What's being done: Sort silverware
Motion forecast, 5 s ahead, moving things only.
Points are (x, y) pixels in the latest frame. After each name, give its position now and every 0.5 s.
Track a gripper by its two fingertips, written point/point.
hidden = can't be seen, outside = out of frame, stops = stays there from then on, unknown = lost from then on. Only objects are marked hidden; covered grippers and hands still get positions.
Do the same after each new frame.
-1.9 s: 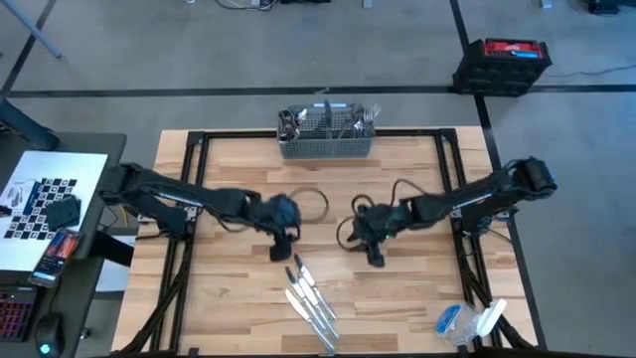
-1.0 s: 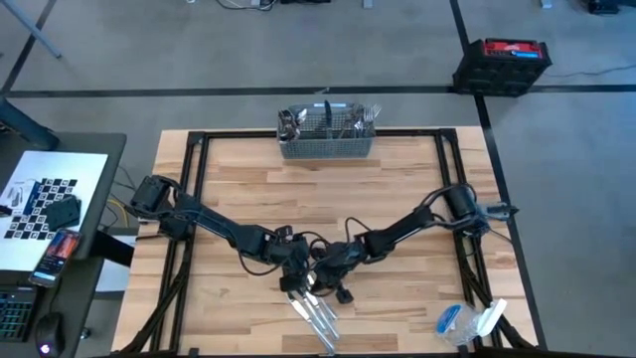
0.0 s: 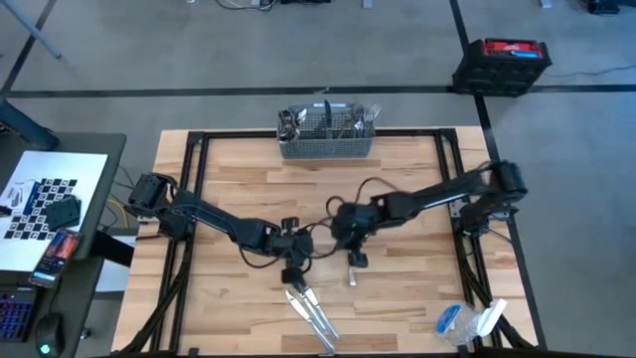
robot's left gripper: (308, 246)/(309, 255) (319, 234)/(318, 243) (328, 228)/(328, 236) (335, 226)/(335, 234) (339, 230)/(344, 233) (339, 237)/(344, 238) (335, 231)/(340, 232) (337, 229)/(340, 233) (344, 232)/(341, 237) (347, 225)/(343, 230) (350, 222)/(346, 226)
robot's right gripper: (337, 248)/(337, 248) (365, 227)/(365, 227) (358, 229)/(360, 220) (362, 234)/(364, 224) (362, 234)/(363, 223) (356, 240)/(356, 230) stops

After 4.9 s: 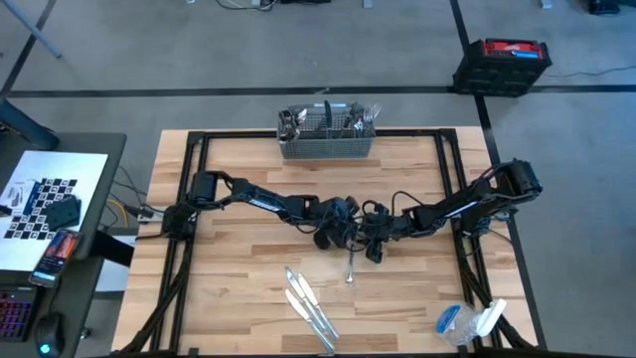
silver table knife: (352, 248) (352, 247) (352, 247) (348, 247) (342, 228) hidden hidden (344, 215) (338, 134) (334, 118) (325, 124)
robot's left gripper: (350, 223)/(346, 228) (348, 224)/(344, 228) (349, 227)/(344, 231) (346, 230)/(344, 232) (341, 231)/(341, 231) (344, 220)/(344, 220) (345, 225)/(345, 225) (332, 215)/(331, 220) (277, 170)/(280, 179) (246, 165)/(250, 172) (259, 185)/(261, 193)
robot's right gripper: (356, 242)/(358, 232) (357, 239)/(360, 229) (357, 234)/(358, 224) (351, 233)/(353, 223) (356, 231)/(358, 222) (360, 231)/(362, 222) (352, 227)/(352, 223) (346, 215)/(346, 214) (337, 132)/(337, 132) (333, 103)/(333, 103) (340, 133)/(342, 125)

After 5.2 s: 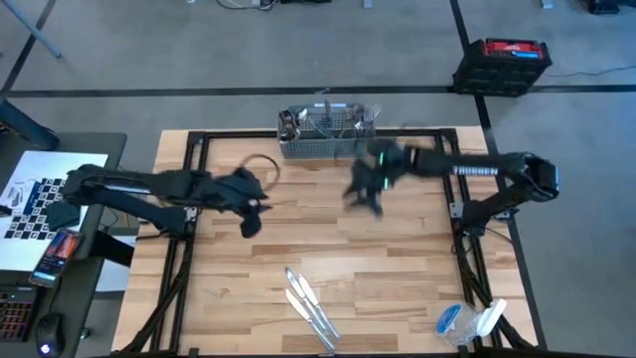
silver table knife: (318, 305) (318, 305) (317, 304) (316, 303) (316, 303) (316, 302) (316, 303) (316, 300) (322, 277) (334, 246) (337, 245)
robot's left gripper: (269, 200)/(271, 208) (294, 235)/(295, 243) (293, 239)/(294, 246) (292, 242)/(294, 250) (292, 242)/(294, 250) (292, 242)/(294, 250) (292, 243)/(294, 251) (292, 244)/(294, 251) (292, 244)/(294, 252) (295, 241)/(296, 249) (302, 210)/(303, 218)
robot's right gripper: (344, 208)/(342, 199) (327, 271)/(325, 268) (308, 296)/(308, 296) (308, 289)/(308, 289) (318, 269)/(318, 269) (305, 281)/(305, 281) (300, 287)/(300, 287) (301, 290)/(301, 290) (312, 263)/(312, 263) (321, 230)/(321, 230) (345, 233)/(347, 230)

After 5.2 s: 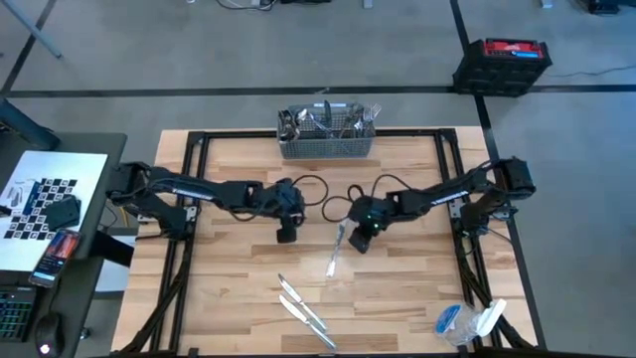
robot's left gripper: (305, 210)/(306, 218) (322, 224)/(323, 231) (335, 224)/(333, 231) (338, 226)/(333, 230) (339, 228)/(333, 231) (333, 222)/(333, 228) (336, 227)/(339, 229) (334, 233)/(337, 235) stops
robot's right gripper: (349, 242)/(351, 238) (349, 232)/(351, 226) (347, 233)/(349, 228) (344, 236)/(346, 231) (347, 231)/(349, 226) (347, 231)/(349, 226) (347, 232)/(349, 226) (349, 232)/(350, 226) (349, 232)/(350, 226) (347, 232)/(348, 226) (343, 232)/(344, 226)

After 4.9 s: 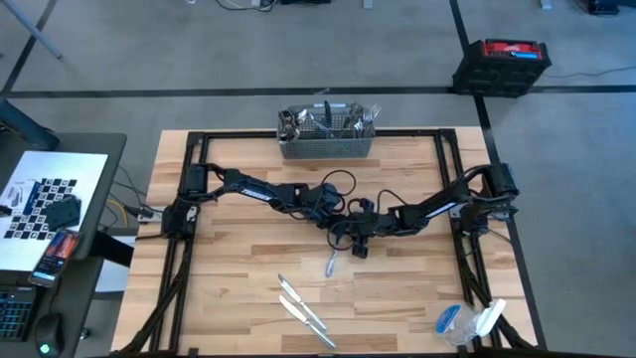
silver table knife: (337, 245) (336, 244) (326, 197) (323, 114) (325, 117) (324, 127) stops
silver table knife: (302, 302) (302, 302) (302, 302) (302, 302) (302, 302) (302, 302) (302, 302) (302, 302) (304, 300) (314, 279) (327, 239)
robot's left gripper: (337, 232)/(340, 234) (339, 232)/(340, 232) (343, 196)/(343, 196) (320, 93)/(320, 93) (327, 104)/(328, 105) (299, 159)/(300, 169) (288, 268)/(289, 278) (302, 296)/(304, 305) (300, 300)/(301, 309) (314, 271)/(316, 280) (326, 233)/(329, 240)
robot's right gripper: (343, 232)/(344, 226) (341, 231)/(342, 226) (351, 220)/(352, 214) (355, 215)/(357, 209) (360, 215)/(362, 209) (361, 222)/(363, 216) (347, 232)/(348, 225) (350, 256)/(349, 250) (351, 261)/(350, 254) (351, 259)/(351, 253) (352, 249)/(352, 243)

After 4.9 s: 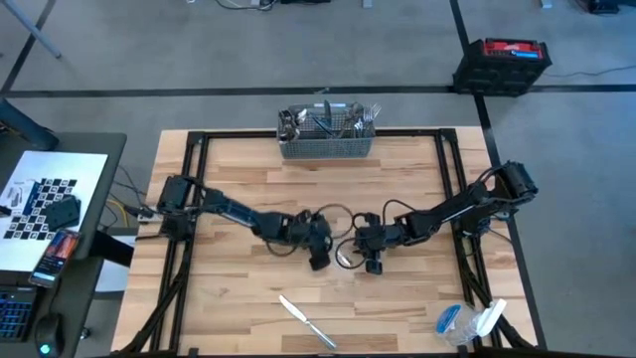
silver table knife: (328, 242) (326, 234) (330, 233) (334, 234) (333, 234) (333, 234) (333, 234) (334, 234) (333, 234) (329, 226) (324, 215)
robot's left gripper: (327, 237)/(330, 244) (308, 233)/(310, 242) (325, 230)/(327, 238) (326, 230)/(328, 238) (323, 215)/(325, 223) (324, 217)/(326, 224) (332, 216)/(327, 220) (334, 217)/(329, 221) (335, 223)/(330, 226) (328, 226)/(327, 226) (329, 207)/(329, 207)
robot's right gripper: (353, 251)/(353, 245) (335, 231)/(336, 225) (335, 244)/(336, 238) (334, 244)/(335, 239) (339, 217)/(341, 212) (337, 224)/(339, 219) (337, 224)/(339, 219) (338, 223)/(340, 218) (336, 225)/(337, 220) (335, 225)/(336, 220) (352, 213)/(353, 208)

